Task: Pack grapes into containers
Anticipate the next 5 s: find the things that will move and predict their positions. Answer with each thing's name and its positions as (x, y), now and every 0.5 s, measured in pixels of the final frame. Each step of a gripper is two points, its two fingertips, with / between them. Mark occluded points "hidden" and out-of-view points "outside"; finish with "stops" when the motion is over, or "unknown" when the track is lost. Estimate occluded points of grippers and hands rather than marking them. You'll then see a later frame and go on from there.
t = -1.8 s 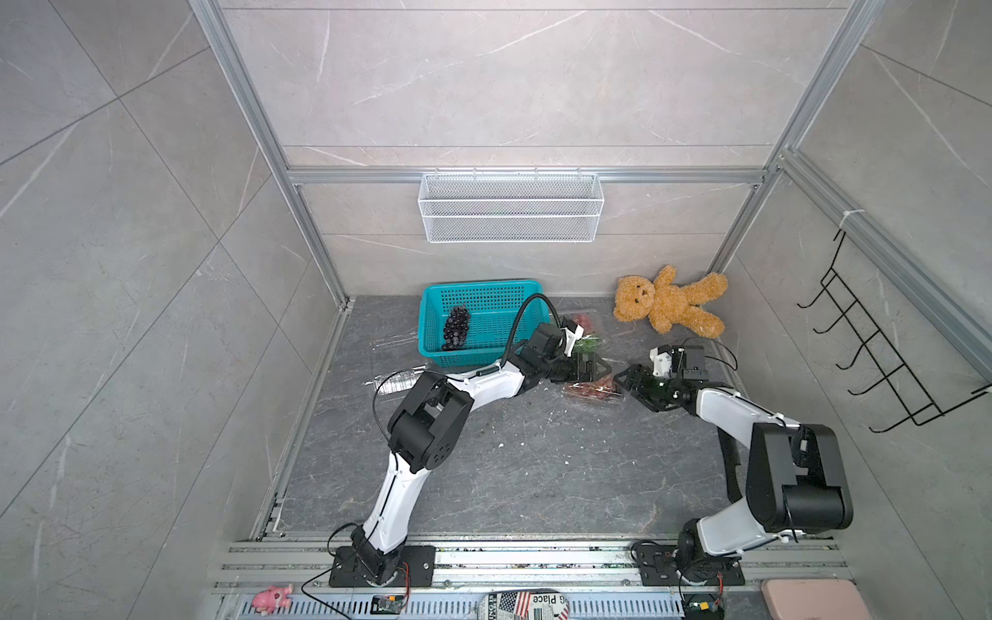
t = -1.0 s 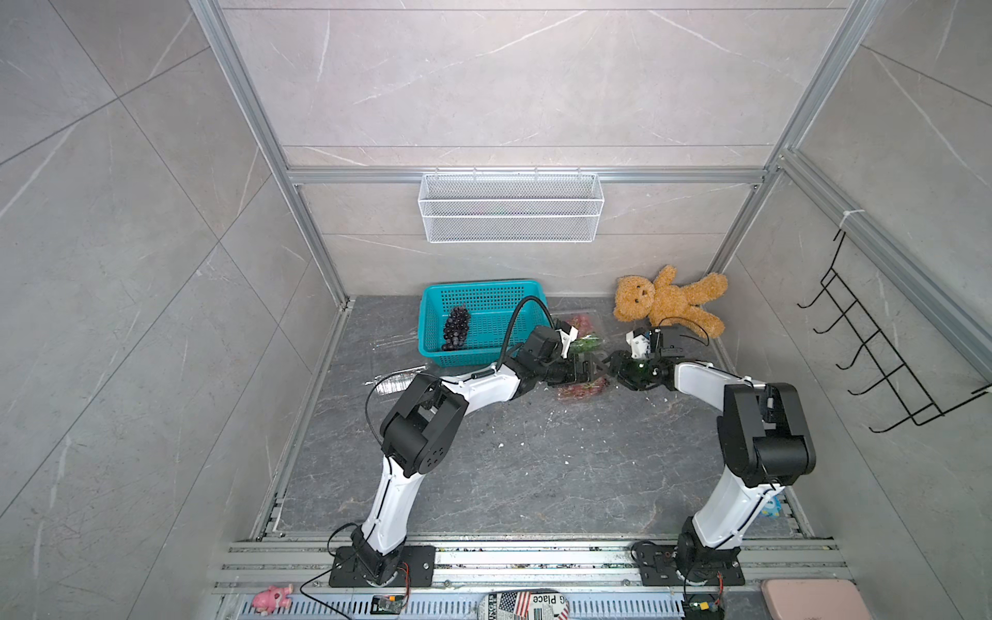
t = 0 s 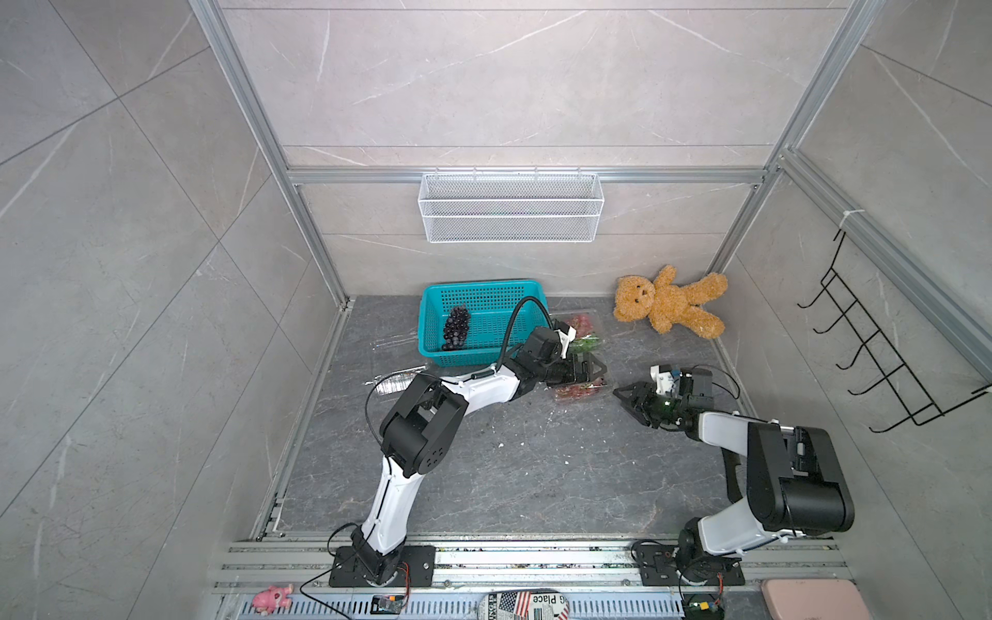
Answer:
robot's left gripper: (579, 376)/(606, 371) (579, 376)/(606, 371) (578, 376)/(606, 371) (578, 376)/(605, 371) (578, 376)/(605, 371) (577, 376)/(605, 371) (575, 375)/(603, 371) (530, 374)/(560, 364) (539, 381)/(568, 369) (554, 372)/(582, 359) (548, 380)/(579, 372)
robot's right gripper: (614, 391)/(621, 403) (615, 388)/(619, 395) (615, 386)/(617, 392) (614, 385)/(616, 389) (613, 384)/(615, 388) (612, 382)/(613, 386) (612, 383)/(614, 388) (610, 355)/(629, 375) (587, 364)/(611, 380) (592, 373)/(615, 389) (607, 378)/(633, 396)

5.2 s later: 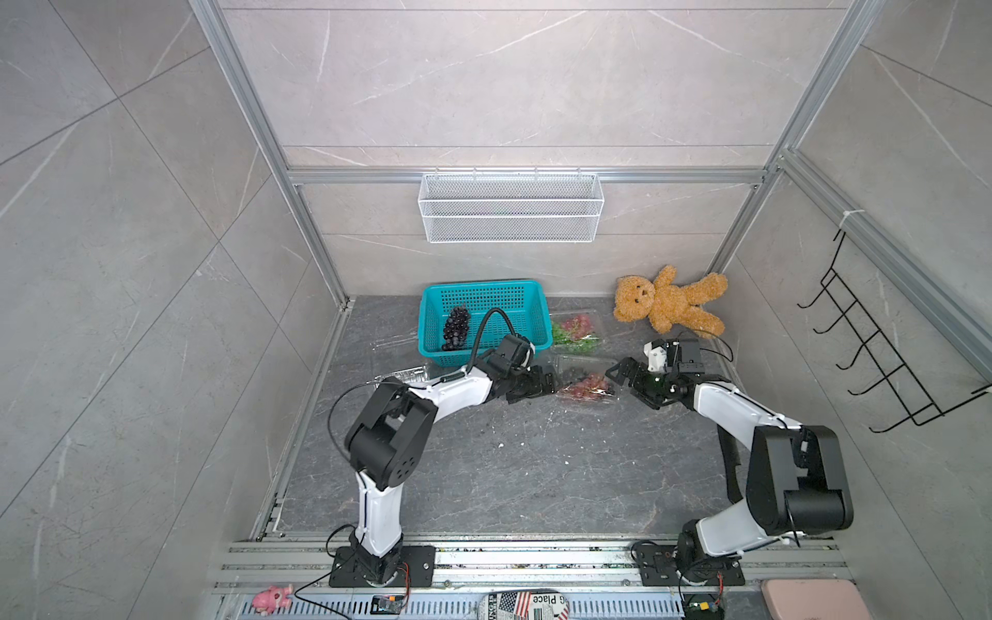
robot's left gripper: (532, 393)/(562, 386) (544, 396)/(556, 389) (551, 395)/(558, 390) (557, 392)/(562, 388) (559, 390)/(561, 389) (552, 398)/(561, 391) (557, 374)/(578, 365) (559, 374)/(579, 364) (551, 366)/(571, 355) (553, 358)/(572, 347) (554, 357)/(573, 346)
robot's right gripper: (607, 373)/(631, 391) (599, 372)/(619, 387) (599, 371)/(618, 386) (599, 370)/(618, 385) (599, 372)/(617, 386) (599, 373)/(618, 387) (602, 372)/(619, 385) (600, 368)/(614, 378) (596, 362)/(610, 372) stops

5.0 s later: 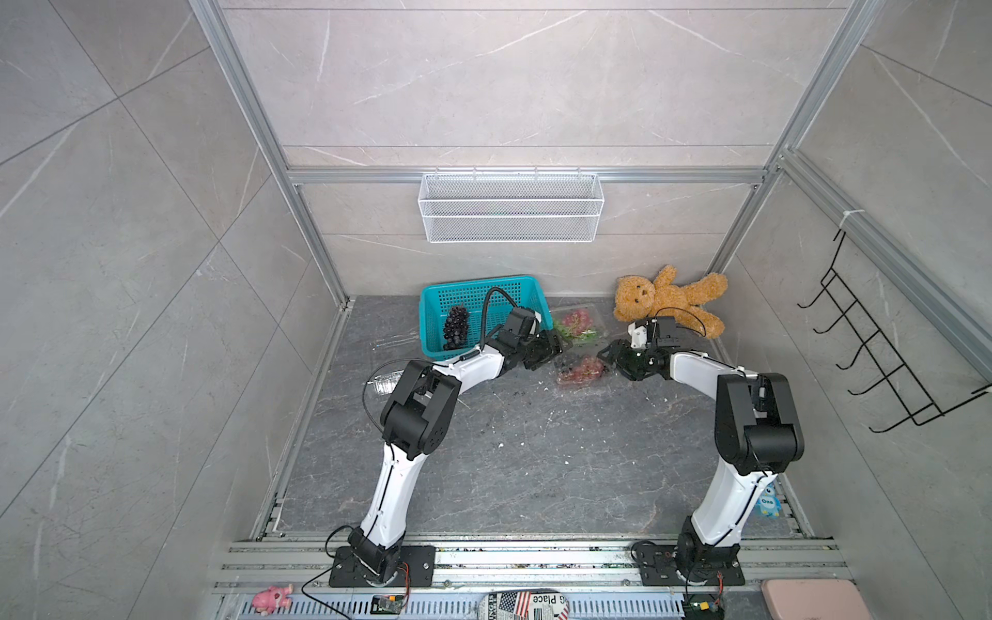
clear hinged plastic container: (398, 364) (398, 364) (398, 364) (398, 364) (398, 364) (398, 364) (398, 364) (398, 365) (398, 373) (398, 390) (397, 395)
robot's left gripper: (554, 357)/(573, 346) (555, 358)/(575, 346) (559, 358)/(579, 346) (556, 361)/(579, 348) (544, 376)/(572, 363) (535, 374)/(567, 366) (475, 348)/(514, 348) (388, 371)/(422, 353) (407, 416)/(434, 391) (415, 435)/(437, 407) (417, 437)/(437, 408)
robot's right gripper: (598, 355)/(611, 365) (600, 354)/(616, 367) (604, 352)/(619, 363) (606, 350)/(623, 364) (608, 341)/(631, 359) (611, 344)/(635, 362) (577, 345)/(605, 356) (533, 369)/(564, 373) (523, 377)/(549, 378) (462, 393)/(483, 391) (436, 408)/(451, 405)

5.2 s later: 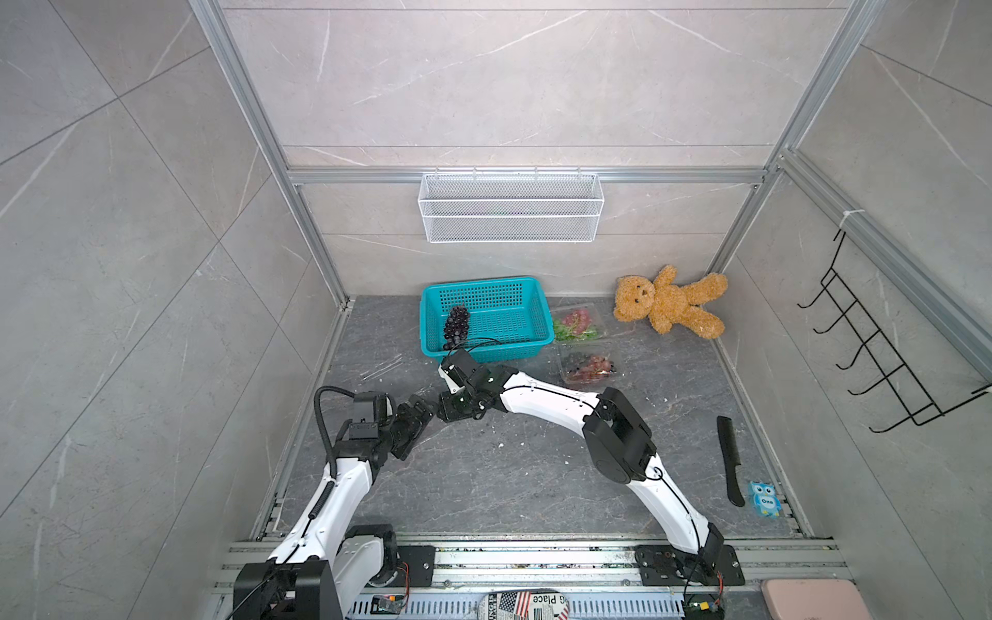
clear hinged plastic container: (397, 397) (404, 401) (425, 392) (501, 362) (584, 365) (594, 385) (596, 396) (597, 406) stops
robot's left gripper: (417, 435)/(436, 406) (413, 424)/(431, 394) (404, 381)/(422, 351) (432, 346)/(453, 319) (537, 367)/(565, 351) (541, 378)/(568, 361) (543, 379)/(569, 361) (537, 382)/(564, 364) (500, 347)/(531, 333) (452, 314)/(482, 305) (461, 302)/(485, 297)
robot's right gripper: (437, 414)/(450, 412) (444, 417)/(446, 417) (460, 407)/(462, 406) (549, 365)/(551, 365) (626, 405)/(628, 405) (627, 413)/(633, 414) (623, 407)/(636, 408) (619, 403)/(641, 407) (605, 370)/(641, 377) (555, 341)/(586, 345) (540, 336)/(570, 342)

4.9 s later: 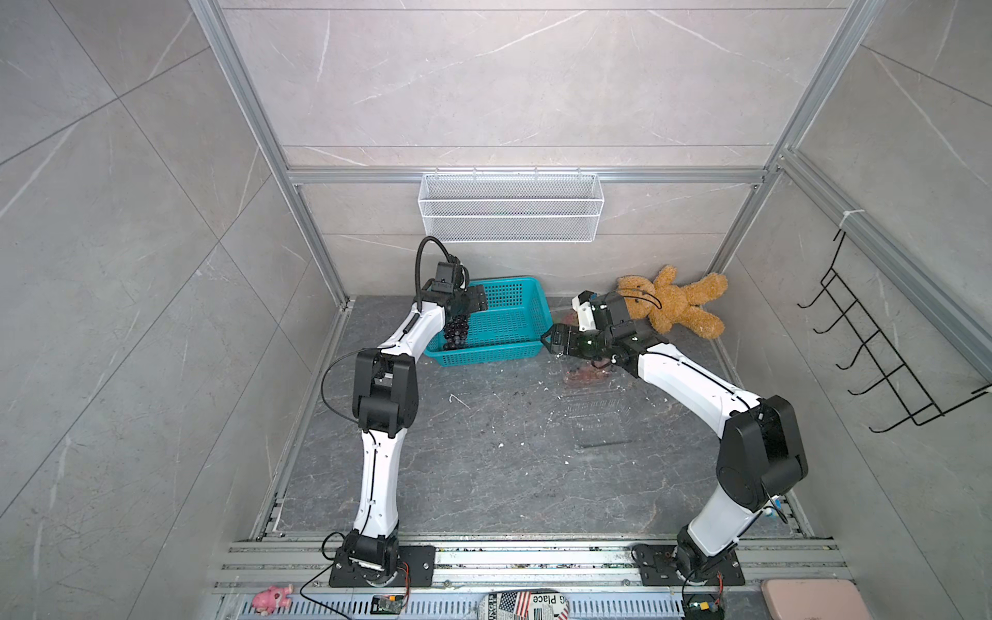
dark purple grape bunch: (456, 327) (456, 327) (456, 327) (456, 327) (456, 327) (458, 329) (461, 329) (468, 321) (507, 343) (552, 374) (585, 397)
robot's left gripper: (460, 303)/(485, 298) (459, 308)/(480, 305) (451, 307)/(471, 304) (442, 314)/(464, 311) (444, 319)/(468, 315) (455, 319)/(462, 318) (457, 322)/(463, 320) (462, 305)/(468, 303) (508, 308)/(516, 308) (553, 354)/(562, 355) (585, 380)/(593, 382)
robot's right gripper: (542, 339)/(572, 344) (537, 335)/(566, 341) (537, 334)/(566, 341) (537, 334)/(566, 341) (537, 334)/(566, 341) (537, 334)/(566, 341) (558, 331)/(588, 340) (591, 349)/(621, 362) (611, 381)/(642, 397) (624, 392)/(654, 410) (628, 397)/(657, 417)

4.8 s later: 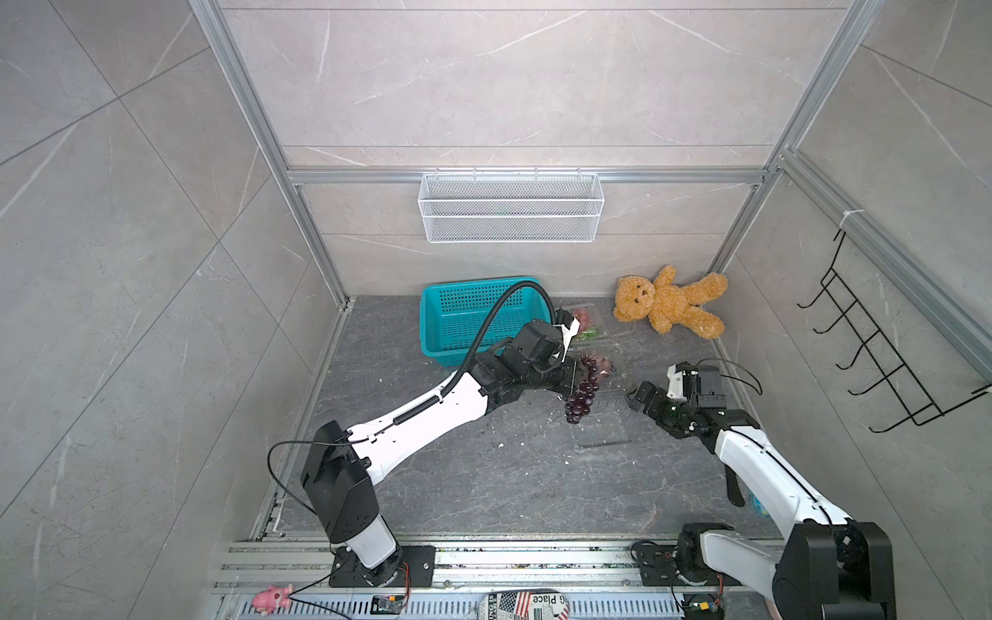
dark purple grape bunch: (583, 391) (589, 408) (591, 415) (595, 423) (599, 426) (599, 425) (598, 421) stops
robot's left gripper: (578, 371)/(586, 373) (589, 390)/(597, 392) (595, 400)/(604, 403) (599, 407)/(613, 411) (594, 402)/(618, 410) (543, 367)/(578, 372) (550, 362)/(584, 366) (550, 357)/(583, 358) (559, 350)/(591, 352) (571, 355)/(603, 356) (577, 374)/(609, 376)
robot's right gripper: (626, 396)/(655, 415) (631, 397)/(658, 418) (632, 399)/(657, 420) (632, 402)/(654, 421) (632, 403)/(653, 421) (630, 413)/(642, 423) (623, 417)/(630, 422) (623, 401)/(632, 407) (622, 395)/(640, 406) (627, 375)/(654, 394) (643, 358)/(664, 382)

